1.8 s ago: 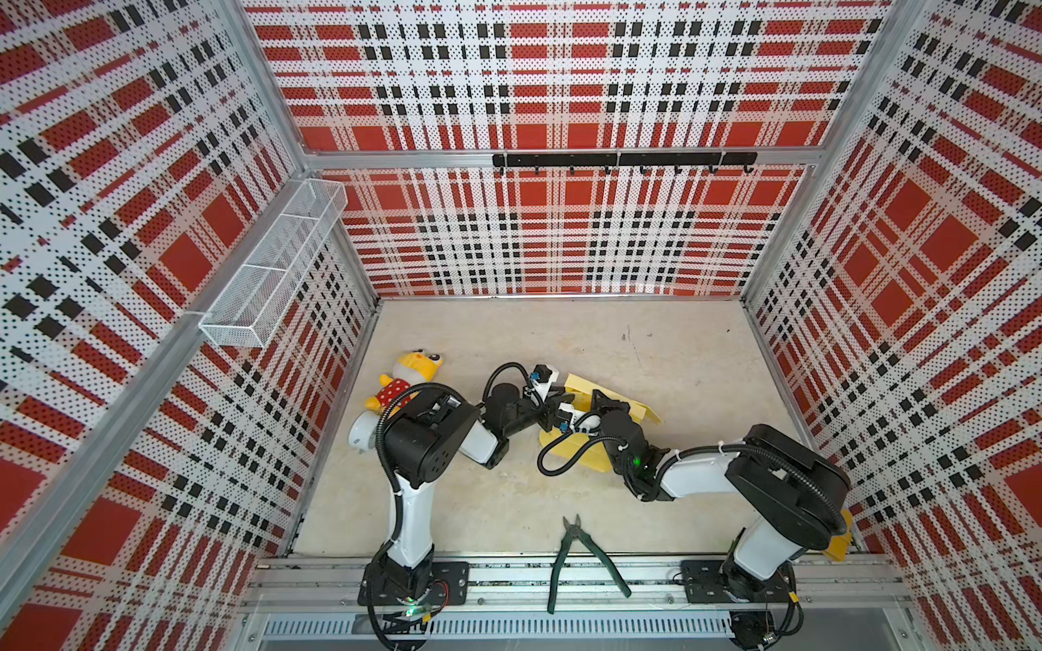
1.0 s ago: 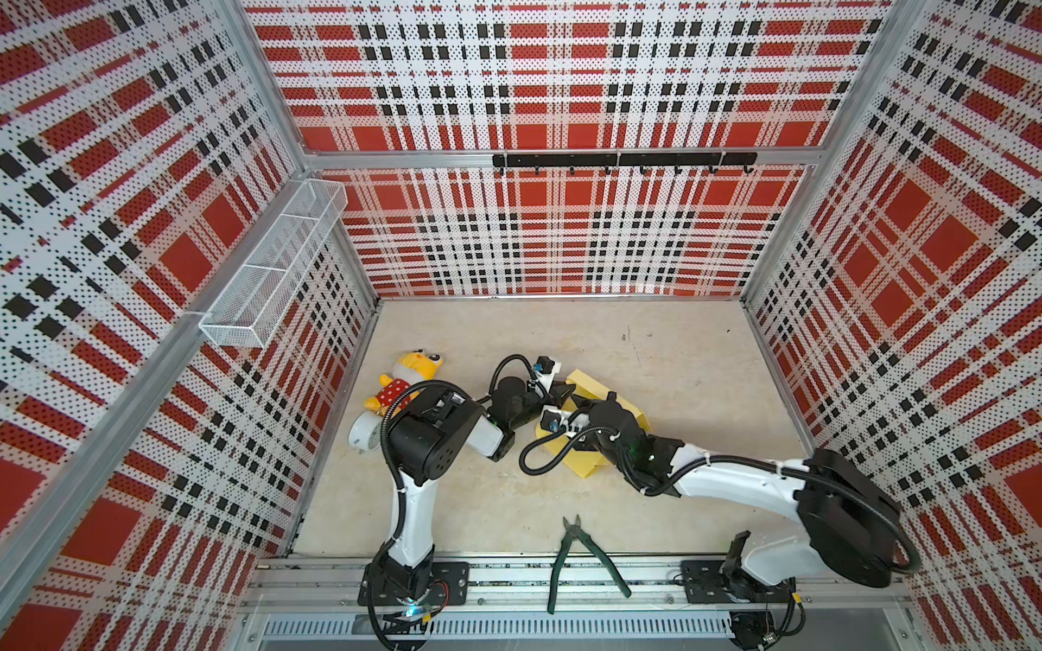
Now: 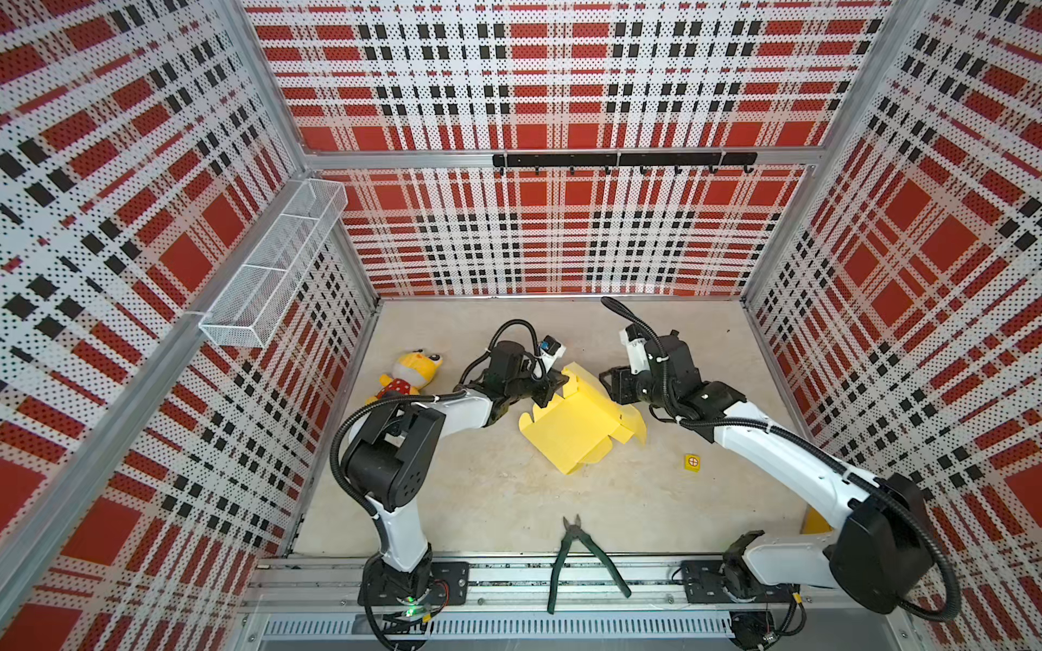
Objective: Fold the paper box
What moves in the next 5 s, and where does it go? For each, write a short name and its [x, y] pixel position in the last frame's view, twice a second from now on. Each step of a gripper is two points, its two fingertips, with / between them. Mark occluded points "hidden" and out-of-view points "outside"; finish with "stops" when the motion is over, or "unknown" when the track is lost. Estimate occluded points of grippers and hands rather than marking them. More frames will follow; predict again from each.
yellow paper box: [581, 418] [585, 429] [586, 431] [584, 434] [583, 438] [585, 442] [585, 444] [586, 447] [593, 450] [593, 426] [590, 393]
robot's left gripper: [566, 376]/[568, 379] [570, 391]/[572, 394] [571, 389]/[574, 392] [572, 389]/[575, 393] [575, 393]/[580, 398] [584, 396]/[585, 398] [584, 396]/[589, 400] [588, 400]/[593, 406] [596, 406]/[597, 407] [596, 386]/[597, 387] [593, 352]/[594, 353]
robot's right gripper: [598, 377]/[614, 375] [593, 378]/[607, 380] [575, 374]/[587, 377] [570, 380]/[581, 382] [573, 381]/[582, 384] [576, 387]/[584, 391] [578, 389]/[585, 392] [586, 391]/[594, 395] [593, 393]/[603, 398] [612, 386]/[627, 391] [646, 375]/[669, 375]

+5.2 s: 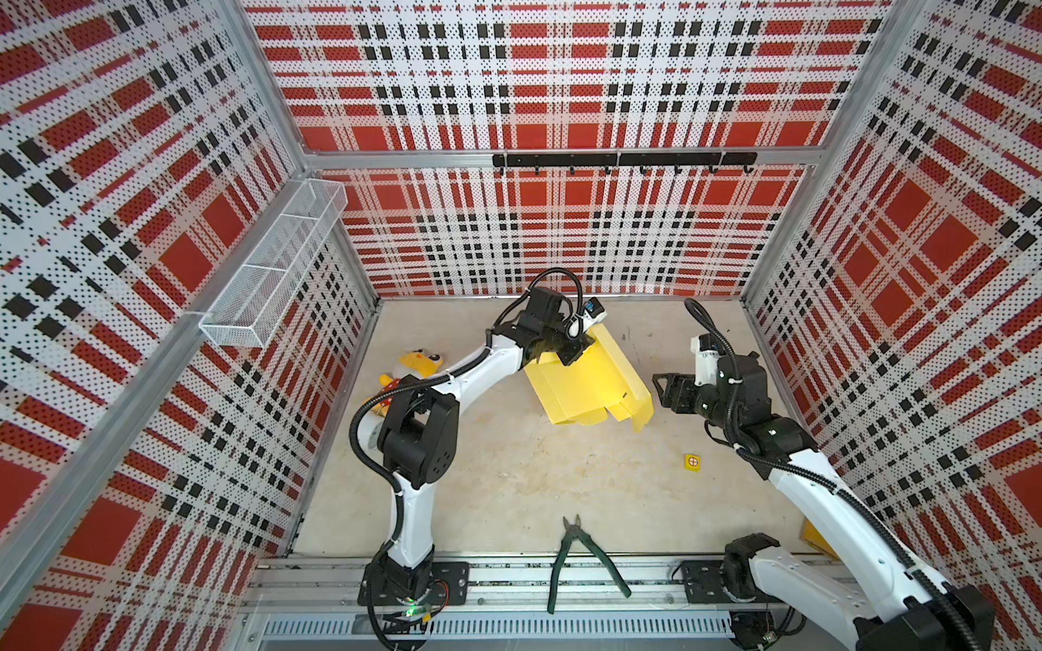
yellow paper box: [588, 378] [562, 392] [532, 418] [526, 412] [537, 402] [554, 386] [554, 386] [552, 385] [550, 384] [552, 384] [568, 391]
robot's left gripper: [592, 340]/[593, 342] [582, 348]/[582, 354] [570, 384]/[568, 389] [562, 390]/[561, 391] [573, 403]/[572, 405] [597, 401]/[578, 415] [590, 390]/[565, 412] [543, 388]/[545, 419] [469, 385]/[491, 383] [460, 376]/[482, 367] [463, 373]/[484, 367]
robot's right gripper: [654, 377]/[680, 379] [678, 375]/[715, 385] [692, 379]/[725, 397] [689, 384]/[721, 401] [685, 391]/[717, 408] [672, 400]/[704, 417] [638, 402]/[673, 413] [595, 396]/[626, 406] [583, 401]/[604, 408] [587, 400]/[600, 404] [607, 405]/[608, 406]

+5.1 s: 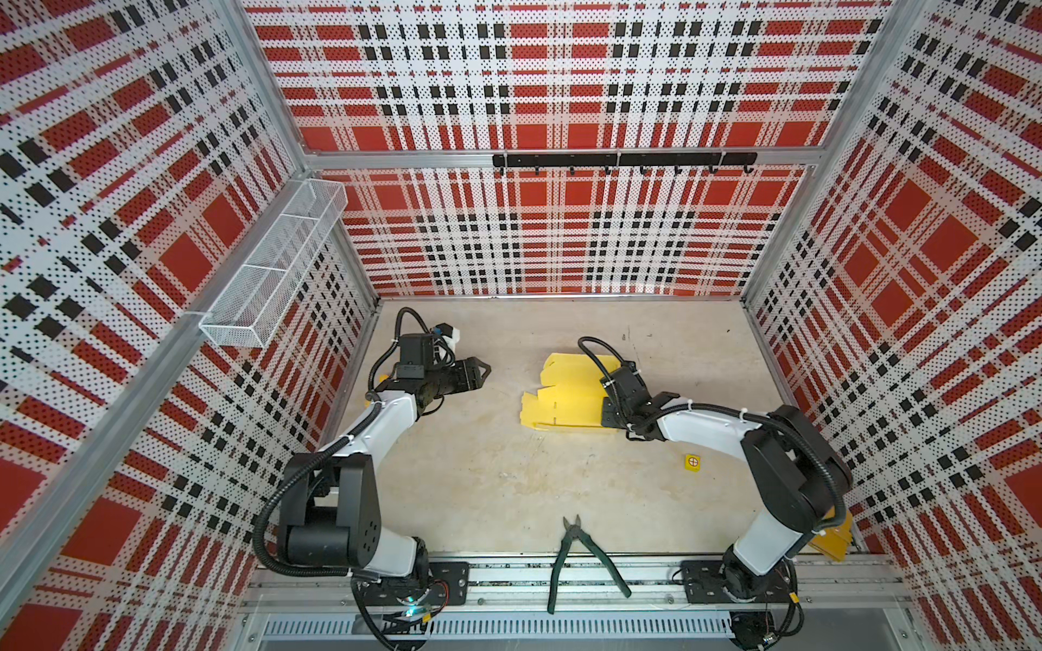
yellow paper box: [571, 392] [598, 401] [602, 403] [600, 408] [601, 409] [596, 413] [590, 412] [588, 405] [590, 400] [608, 388] [640, 369]
robot's left gripper: [470, 373]/[490, 369] [502, 363]/[518, 366] [528, 365]/[535, 370] [546, 374]/[549, 389] [556, 388]/[554, 403] [559, 401]/[556, 418] [561, 407]/[559, 417] [557, 392]/[559, 399] [555, 382]/[560, 393] stops
robot's right gripper: [615, 410]/[616, 410] [636, 406]/[637, 406] [619, 405]/[620, 404] [617, 409]/[618, 409] [616, 413]/[616, 413] [613, 417]/[613, 417] [606, 418]/[606, 418] [605, 409]/[606, 409] [608, 406]/[609, 406] [627, 396]/[628, 396] [660, 398]/[661, 399]

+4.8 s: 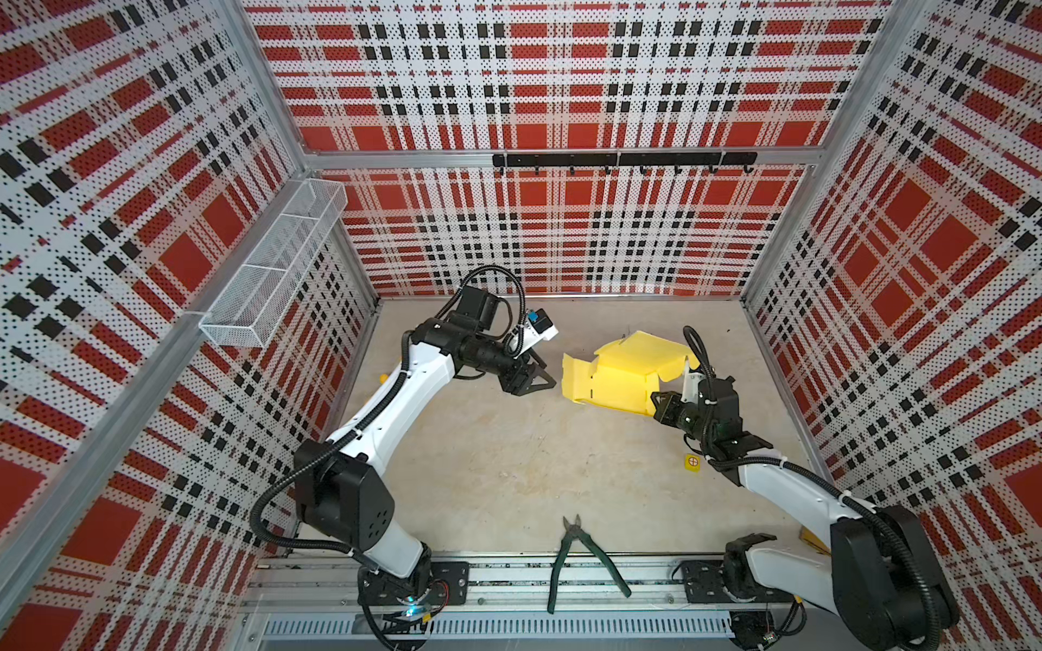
yellow paper box: [630, 373] [654, 365] [634, 366] [620, 361] [608, 358] [596, 358] [588, 358] [588, 360] [613, 360] [622, 358] [607, 355]
robot's left gripper: [546, 368]/[554, 384] [561, 386]/[562, 387] [564, 374]/[564, 374] [566, 369]/[566, 369] [565, 368]/[565, 368] [559, 368]/[559, 368] [555, 370]/[555, 370] [564, 375]/[564, 375] [564, 373]/[569, 374] [522, 337]/[533, 335] [541, 355]/[550, 351]
robot's right gripper: [651, 396]/[652, 396] [666, 398]/[667, 399] [643, 401]/[644, 402] [637, 393]/[638, 394] [626, 394]/[627, 394] [616, 388]/[617, 389] [609, 386]/[610, 387] [609, 387]/[611, 388] [633, 385]/[634, 386] [645, 385]/[646, 386] [618, 381]/[619, 381]

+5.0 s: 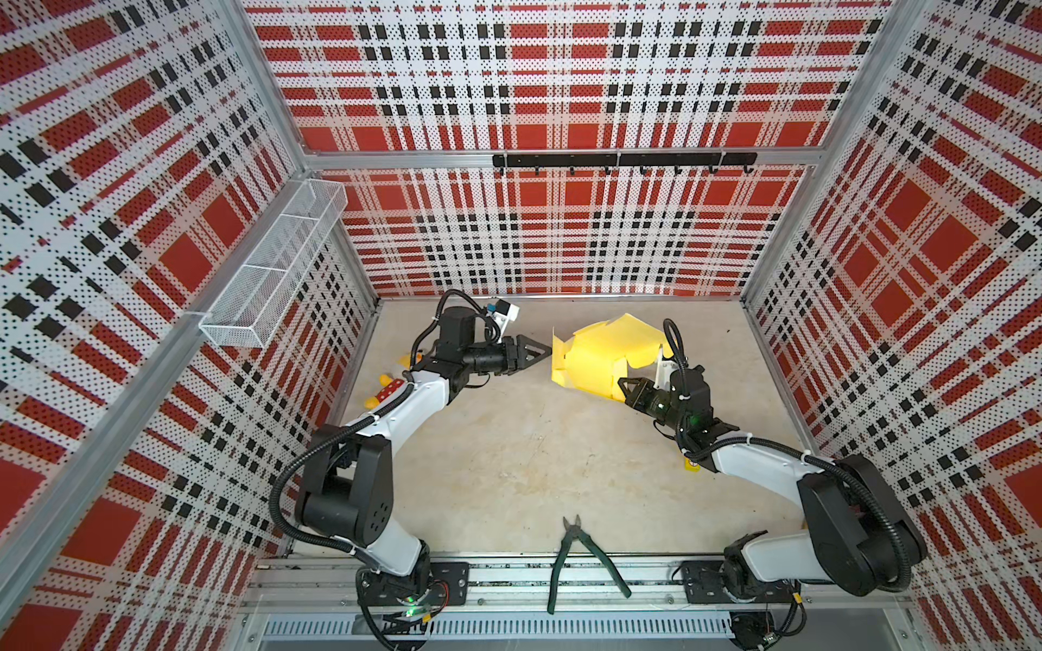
yellow paper box: [607, 355] [609, 355] [609, 355] [606, 352] [601, 351] [596, 350] [582, 360] [574, 365] [568, 367] [561, 364] [583, 360]
robot's left gripper: [541, 355]/[550, 351] [547, 355]/[554, 351] [559, 362]/[563, 360] [561, 362]/[565, 361] [555, 361]/[560, 360] [547, 354]/[555, 355] [531, 348]/[542, 351] [521, 340]/[534, 349] [528, 348]/[540, 360] [509, 336]/[525, 347] [496, 333]/[516, 341]
robot's right gripper: [618, 381]/[619, 381] [621, 381]/[622, 382] [619, 382]/[620, 382] [617, 380]/[618, 381] [617, 380]/[618, 380] [611, 379]/[612, 379] [604, 385]/[605, 385] [600, 388]/[601, 388] [595, 389]/[596, 389] [591, 391]/[593, 391] [605, 390]/[606, 390]

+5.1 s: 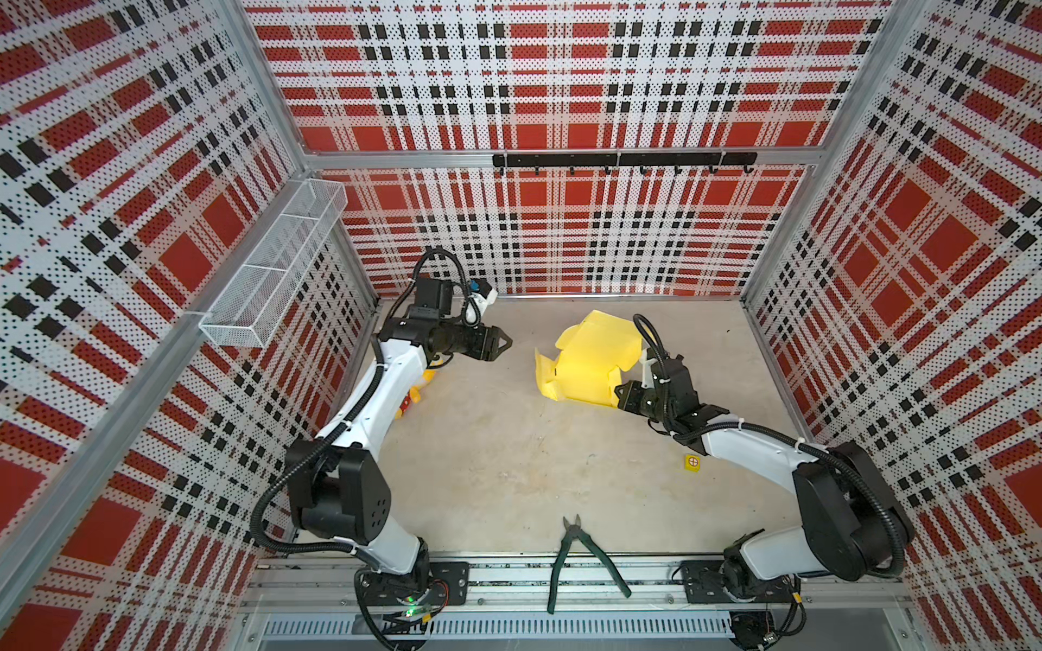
yellow paper box: [589, 360] [594, 355] [591, 353] [590, 353] [582, 355] [565, 365] [558, 367] [558, 378] [571, 393] [580, 397] [581, 397]
robot's left gripper: [492, 337]/[512, 343] [521, 357]/[534, 357] [542, 364]/[550, 364] [553, 371]/[559, 372] [544, 374]/[552, 375] [533, 374]/[543, 376] [530, 378]/[532, 378] [526, 385]/[527, 385] [540, 393]/[542, 394] stops
robot's right gripper: [614, 390]/[615, 390] [616, 385]/[617, 385] [609, 386]/[610, 387] [607, 387]/[608, 387] [601, 386]/[602, 386] [594, 389]/[596, 389] [586, 397]/[587, 397] [566, 392]/[583, 399] [598, 407]/[616, 414] [588, 418]/[604, 426] [589, 414]/[601, 420]

